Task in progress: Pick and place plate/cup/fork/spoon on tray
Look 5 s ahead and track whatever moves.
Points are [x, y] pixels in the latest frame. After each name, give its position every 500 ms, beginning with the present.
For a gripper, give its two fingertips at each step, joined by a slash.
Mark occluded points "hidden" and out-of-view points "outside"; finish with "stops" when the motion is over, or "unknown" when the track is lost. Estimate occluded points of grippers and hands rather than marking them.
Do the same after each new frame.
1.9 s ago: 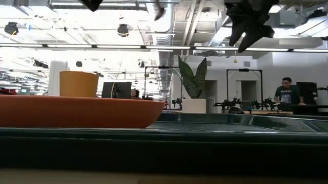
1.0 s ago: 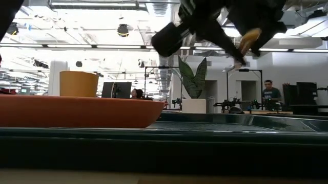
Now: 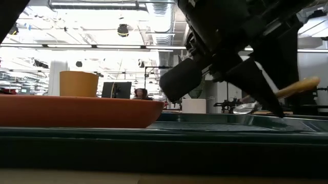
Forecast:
spoon with yellow-brown handle: [277, 95] [284, 108] [290, 121] [274, 126] stops
robot's left gripper: [285, 110]/[293, 105] [305, 123]/[313, 117] [300, 127]/[326, 109] [296, 127]/[323, 108] [300, 123]/[327, 105] [248, 40]/[265, 25] [148, 46]/[157, 44] [134, 85]/[141, 84] [123, 106]/[130, 105] [125, 111]/[132, 109] [124, 116]/[131, 115]
robot's right gripper: [252, 30]/[260, 39] [252, 30]/[260, 39] [252, 30]/[260, 39] [252, 30]/[260, 39] [253, 30]/[260, 39] [257, 25]/[264, 35] [261, 19]/[267, 30] [255, 26]/[263, 34] [254, 29]/[263, 36] stops

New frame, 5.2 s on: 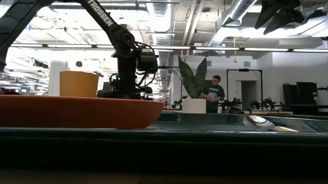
fork with red handle: hidden hidden hidden [178, 76] [209, 44] [221, 52] [228, 71] [235, 89] [247, 114] [249, 120] [237, 124]
robot's left gripper: [124, 117]/[130, 116] [127, 116]/[129, 115] [145, 103]/[147, 102] [175, 84]/[179, 83] [212, 53]/[215, 50] [231, 58]/[235, 55] [227, 79]/[234, 76] [235, 103]/[242, 100] [244, 131]/[253, 128] [240, 134]/[256, 129] [241, 134]/[263, 127]

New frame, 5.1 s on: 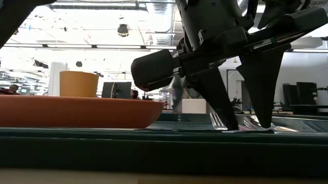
robot's left gripper: [239, 135]/[263, 127] [221, 52]/[242, 43] outside outside [68, 25]/[66, 17] [68, 26]/[60, 14] [66, 26]/[56, 14] [69, 28]/[60, 16] stops
robot's right gripper: [258, 30]/[263, 36] [252, 16]/[256, 25] outside outside [240, 17]/[243, 30] [242, 37]/[243, 50] [241, 55]/[244, 66] [242, 63]/[245, 73] stops

